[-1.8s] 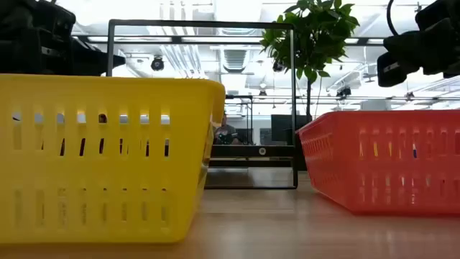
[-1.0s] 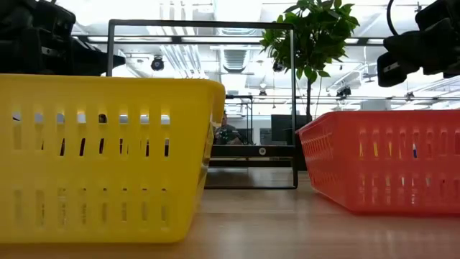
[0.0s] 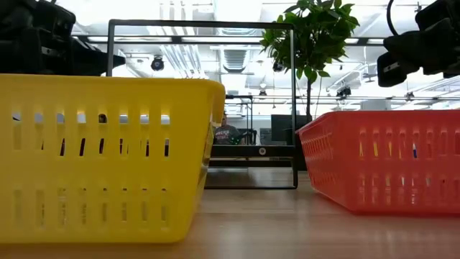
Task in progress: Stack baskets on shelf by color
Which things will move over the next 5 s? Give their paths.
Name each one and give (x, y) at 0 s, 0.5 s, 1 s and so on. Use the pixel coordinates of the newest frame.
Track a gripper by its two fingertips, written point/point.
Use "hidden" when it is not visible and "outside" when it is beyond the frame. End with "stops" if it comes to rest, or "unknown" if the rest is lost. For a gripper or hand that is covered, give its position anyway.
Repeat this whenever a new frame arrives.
robot's left gripper: (125, 69)/(125, 69) (125, 69)/(125, 69) (126, 69)/(126, 69) (126, 70)/(126, 70) (124, 29)/(124, 29) outside (148, 11)/(148, 11) (97, 56)/(97, 56) (57, 93)/(58, 93) (31, 126)/(49, 125) (40, 128)/(59, 127)
robot's right gripper: (387, 54)/(387, 54) (388, 54)/(387, 54) (387, 53)/(387, 53) (387, 27)/(387, 27) outside outside outside outside stops

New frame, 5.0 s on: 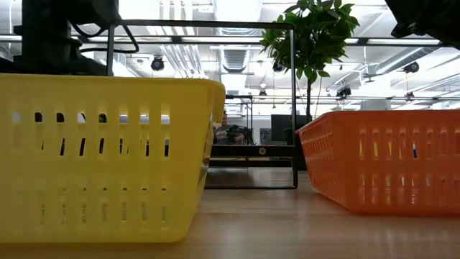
black plastic basket: hidden hidden hidden hidden hidden (136, 85) (188, 95) (209, 110) (207, 123) (208, 128) (211, 137)
robot's left gripper: (40, 128)/(59, 127) (37, 135)/(55, 136) (38, 140)/(48, 141) (43, 139)/(44, 139) (71, 93)/(71, 93) (156, 65)/(156, 65) (198, 83)/(198, 83) (213, 97)/(213, 97) (210, 109)/(210, 109) (212, 114)/(212, 114) (216, 108)/(216, 109)

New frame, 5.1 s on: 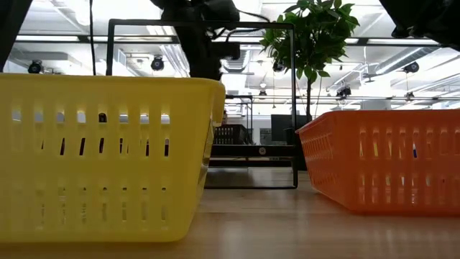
robot's left gripper: (221, 103)/(221, 104) (235, 118)/(235, 118) (239, 131)/(239, 131) (240, 126)/(240, 126) (238, 20)/(238, 20) outside outside outside outside outside outside
robot's right gripper: (373, 2)/(373, 2) (373, 3)/(373, 3) (371, 7)/(371, 7) (370, 10)/(370, 10) (368, 13)/(368, 13) (360, 7)/(360, 7) (332, 9)/(332, 9) (316, 66)/(316, 66) (335, 94)/(337, 94) (313, 118)/(331, 117) (313, 136)/(329, 133)

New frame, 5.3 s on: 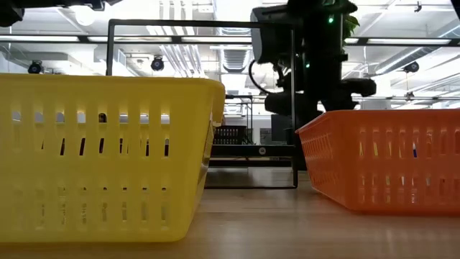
yellow plastic basket: (356, 156) (356, 156) (344, 152) (304, 138) (264, 124) (231, 114) (231, 121) (230, 127) (230, 132) (225, 132) (217, 132)
robot's right gripper: (313, 150)/(328, 145) (320, 158)/(326, 157) (326, 153)/(326, 153) (309, 114)/(309, 114) (253, 98)/(253, 98) (234, 110)/(234, 110) (234, 116)/(234, 116) (234, 113)/(234, 112) (269, 95)/(268, 95) (267, 123)/(267, 123) (258, 120)/(258, 120)

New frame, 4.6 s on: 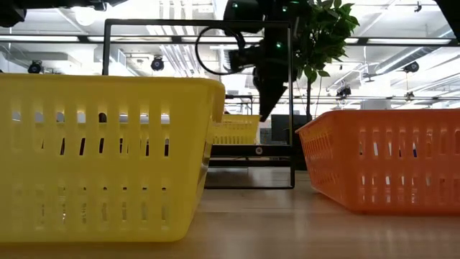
orange-red plastic basket: (397, 162) (397, 162) (397, 162) (397, 162) (397, 162) (397, 162) (397, 162) (403, 126) (411, 82) (377, 83) (329, 84)
robot's right gripper: (260, 122)/(260, 122) (264, 116)/(264, 116) (281, 69)/(281, 69) (329, 5)/(329, 5) outside outside outside outside outside (409, 78)/(409, 78) (355, 78)/(355, 78)

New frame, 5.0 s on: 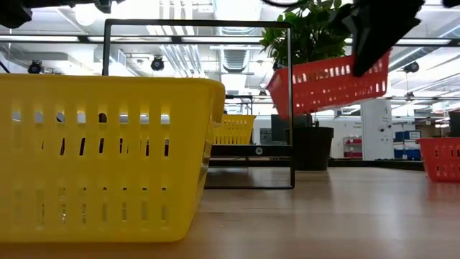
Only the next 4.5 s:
orange-red plastic basket: (329, 84) (306, 89) (285, 80) (269, 80) (269, 98) (268, 114) (264, 123) (264, 123) (257, 123) (252, 123)
robot's right gripper: (355, 78)/(355, 78) (330, 80)/(330, 80) (306, 72)/(306, 72) (288, 70)/(288, 70) (287, 94)/(287, 94) (284, 96)/(283, 96) (279, 88)/(275, 90) (320, 72)/(319, 73) (313, 111)/(313, 111) (310, 100)/(310, 100)

